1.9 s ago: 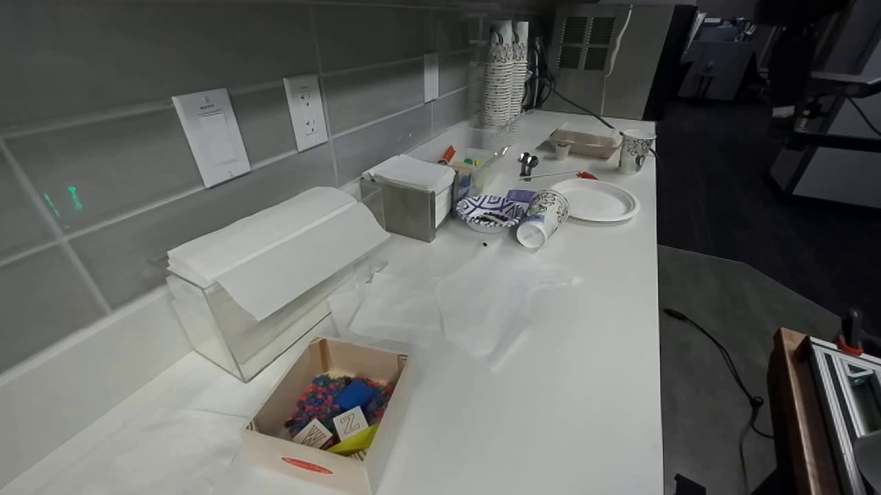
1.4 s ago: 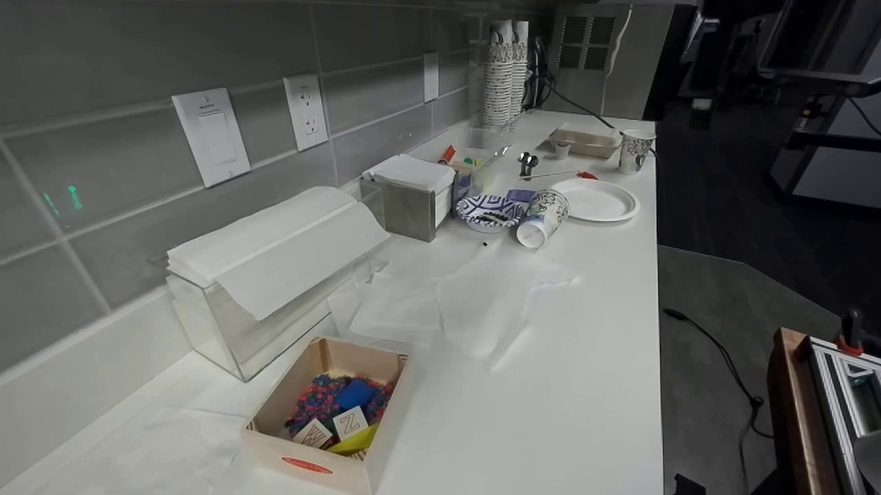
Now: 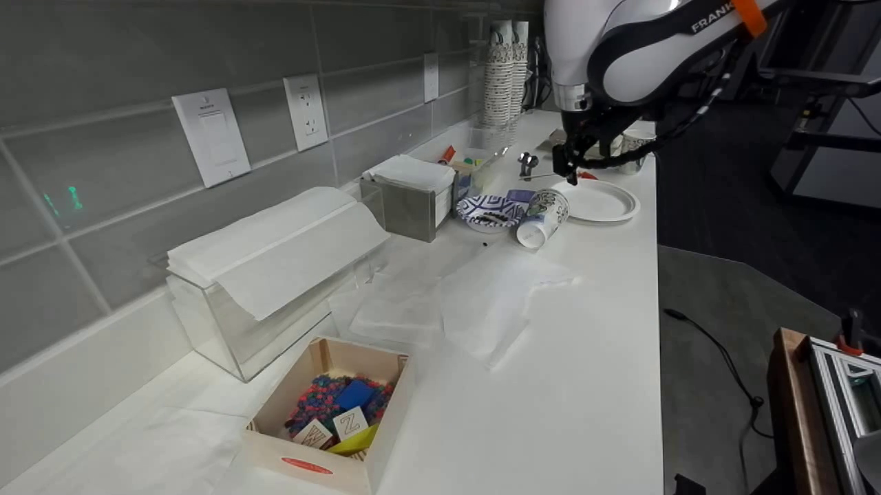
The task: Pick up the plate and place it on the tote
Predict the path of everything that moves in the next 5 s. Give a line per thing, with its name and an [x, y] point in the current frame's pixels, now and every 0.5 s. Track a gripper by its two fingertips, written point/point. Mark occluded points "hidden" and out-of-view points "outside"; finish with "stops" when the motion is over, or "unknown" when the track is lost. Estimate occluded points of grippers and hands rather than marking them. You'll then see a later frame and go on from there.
white paper plate: [593, 201] [593, 201] [593, 201] [593, 201] [593, 201] [593, 201] [593, 201] [593, 200] [592, 197] [594, 192] [594, 179]
gripper: [603, 155]/[573, 181] [601, 150]/[574, 178] [607, 158]/[590, 193] [588, 177]/[578, 213] [585, 184]/[577, 218] [585, 193]/[580, 216] [584, 194]/[580, 220] [584, 197]/[580, 219] [584, 207]/[582, 217] [585, 205]/[585, 206] [601, 191]/[601, 192]

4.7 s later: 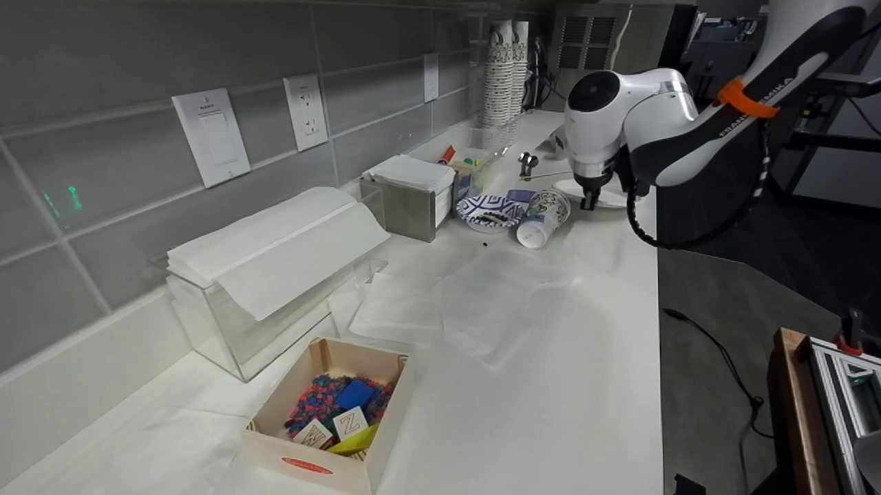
white paper plate: [596, 190] [592, 169] [589, 148] [582, 127] [535, 98] [491, 79] [468, 103] [459, 123] [446, 130] stops
gripper: [592, 200]/[591, 201] [606, 179]/[605, 180] [605, 153]/[605, 154] [602, 146]/[601, 148] [572, 123]/[572, 124] [517, 92]/[517, 93] [497, 115]/[497, 117] [490, 135]/[490, 136] [473, 137]/[473, 138] [471, 146]/[472, 147] [470, 148]/[471, 149]

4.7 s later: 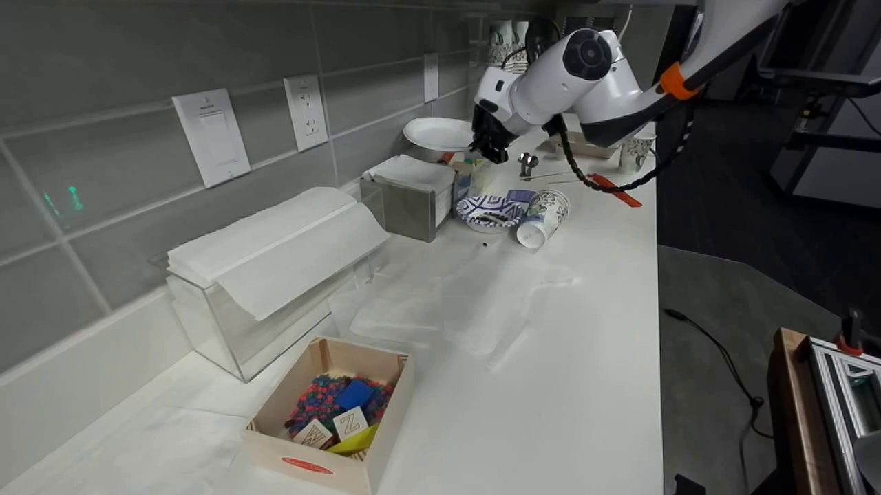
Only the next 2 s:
white paper plate: [443, 133] [446, 132] [451, 142] [454, 150] [454, 150]
gripper: [471, 147]/[472, 148] [469, 146]/[471, 151] [464, 127]/[477, 153] [476, 96]/[494, 136] [537, 129]/[551, 170]

